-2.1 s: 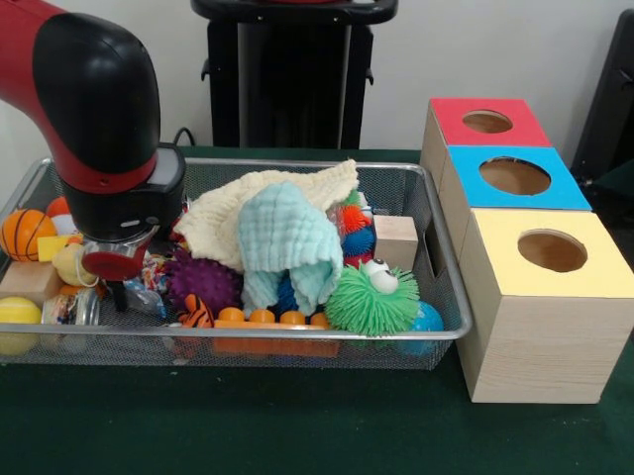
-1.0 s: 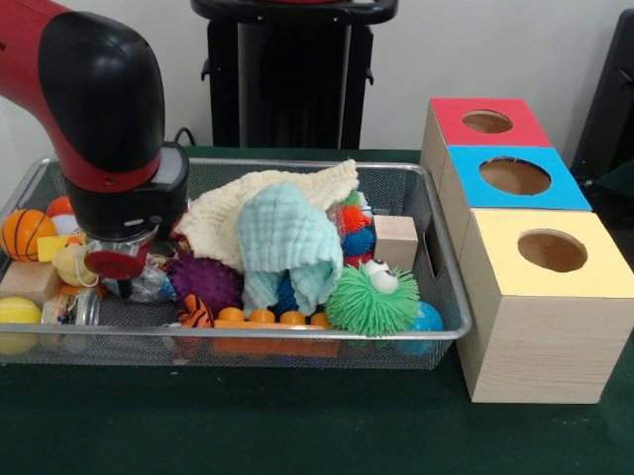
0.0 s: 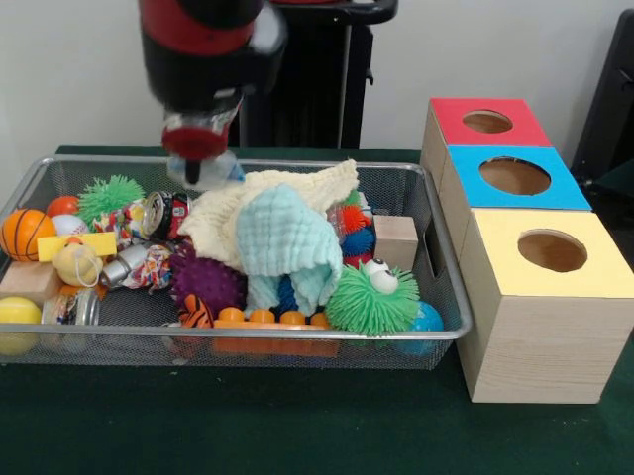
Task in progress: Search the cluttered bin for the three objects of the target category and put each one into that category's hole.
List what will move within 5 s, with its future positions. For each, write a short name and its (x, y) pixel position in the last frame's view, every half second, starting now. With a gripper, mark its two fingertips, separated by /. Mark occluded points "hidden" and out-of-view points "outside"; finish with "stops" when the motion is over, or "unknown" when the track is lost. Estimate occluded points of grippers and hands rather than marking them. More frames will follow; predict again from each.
crushed clear plastic bottle: (204, 169) (216, 102) (225, 96) (267, 124) (325, 133) (394, 127) (474, 110) (499, 108) (461, 143) (429, 167) (440, 155)
gripper: (185, 169)/(185, 164) (201, 88)/(201, 84) (193, 86)/(193, 82) (242, 118)/(243, 114) (314, 130)/(314, 126) (379, 122)/(379, 119) (447, 108)/(447, 104) (479, 105)/(480, 101) (446, 135)/(447, 132) (412, 162)/(413, 159) (422, 155)/(423, 152)

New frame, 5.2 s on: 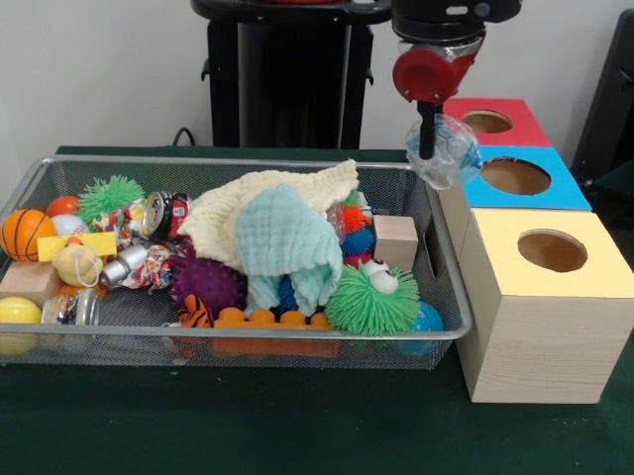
crushed clear plastic bottle: (443, 151) (451, 119) (452, 112) (486, 119) (526, 128) (529, 140) (512, 151) (509, 151) (511, 146) stops
gripper: (425, 149)/(426, 146) (435, 115)/(436, 112) (423, 109)/(424, 105) (471, 120)/(471, 116) (511, 127)/(511, 123) (512, 139)/(512, 135) (493, 152)/(493, 148) (487, 153)/(486, 149) (490, 148)/(490, 144) (497, 139)/(497, 135) (493, 142)/(493, 139)

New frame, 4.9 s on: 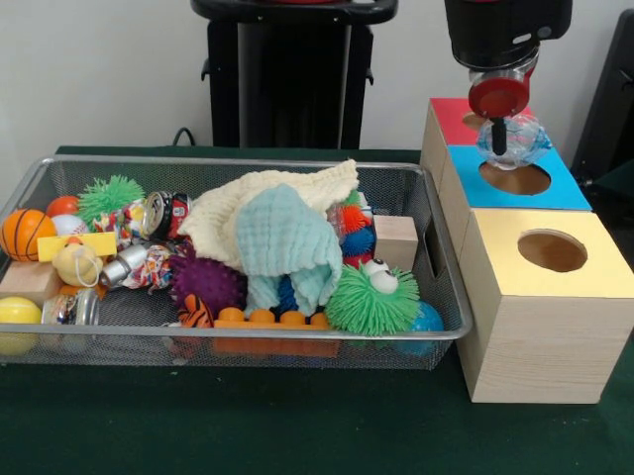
crushed clear plastic bottle: (513, 142) (515, 150) (521, 155) (523, 157) (526, 156) hidden hidden hidden hidden hidden hidden
gripper: (493, 143)/(493, 140) (502, 152)/(501, 149) (502, 157)/(502, 153) (508, 156)/(507, 152) (511, 166)/(507, 142) (511, 166)/(508, 142) (522, 147)/(515, 123) (445, 116)/(439, 90) (326, 121)/(327, 96) (292, 186)/(293, 166) (320, 209)/(318, 189)

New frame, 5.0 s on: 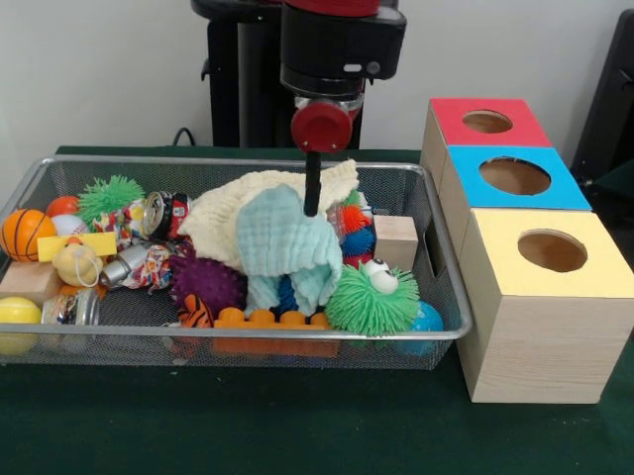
pale yellow cloth: (257, 208) (257, 208) (257, 208) (257, 208) (257, 208) (257, 208) (260, 209) (261, 209) (257, 208) (250, 207) (213, 218)
crushed red and black can: (167, 217) (167, 217) (167, 217) (167, 217) (167, 217) (167, 217) (167, 217) (167, 217) (162, 216) (152, 225) (103, 240)
yellow plush duck: (77, 264) (77, 264) (77, 264) (77, 264) (77, 264) (77, 264) (77, 264) (77, 264) (77, 264) (77, 264) (62, 272)
gripper: (308, 206)/(307, 188) (322, 203)/(320, 183) (283, 186)/(284, 167) (220, 175)/(224, 155) (204, 184)/(208, 165) (210, 198)/(213, 179) (211, 209)/(214, 191) (207, 211)/(210, 193) (198, 211)/(200, 202) (180, 215)/(180, 215) (121, 221)/(121, 221)

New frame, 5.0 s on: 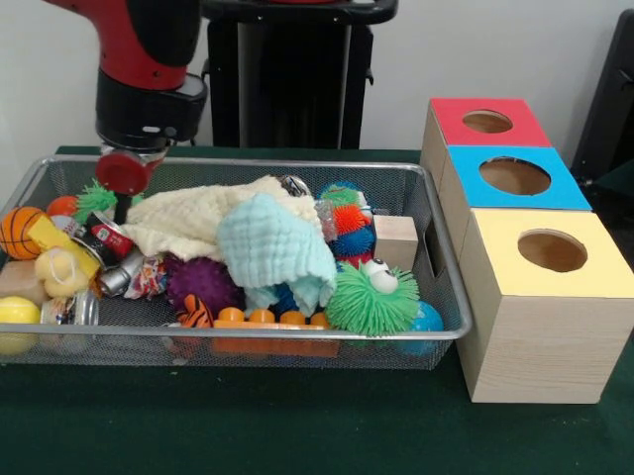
pale yellow cloth: (213, 218) (199, 220) (193, 233) (149, 249) (64, 281) (33, 285) (38, 283) (59, 274) (81, 273) (81, 275) (88, 272)
light blue cloth: (277, 251) (266, 259) (266, 260) (257, 264) (243, 275) stops
crushed red and black can: (103, 240) (94, 246) (82, 264) hidden hidden (115, 275) (116, 277) (119, 279) stops
yellow plush duck: (62, 272) (58, 268) (38, 268) (35, 270) hidden hidden hidden hidden (27, 274) stops
gripper: (116, 221)/(116, 221) (100, 226)/(100, 226) (97, 260)/(97, 260) (44, 277)/(44, 277) outside outside outside (76, 197)/(76, 197) (93, 203)/(93, 203) (81, 220)/(75, 198) (82, 197)/(75, 174)

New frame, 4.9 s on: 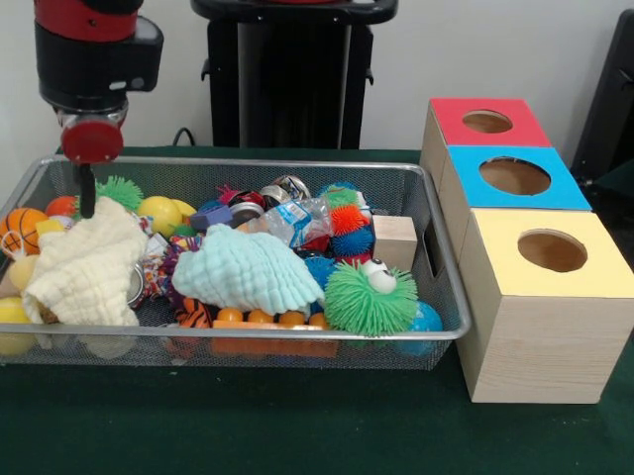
gripper: (81, 202)/(74, 179) (117, 142)/(109, 120) (198, 139)/(190, 119) (267, 177)/(263, 160) (267, 190)/(265, 172) (236, 193)/(238, 175) (252, 206)/(255, 188) (289, 218)/(291, 200) (302, 230)/(303, 212) (275, 248)/(280, 231) (246, 260)/(252, 242)

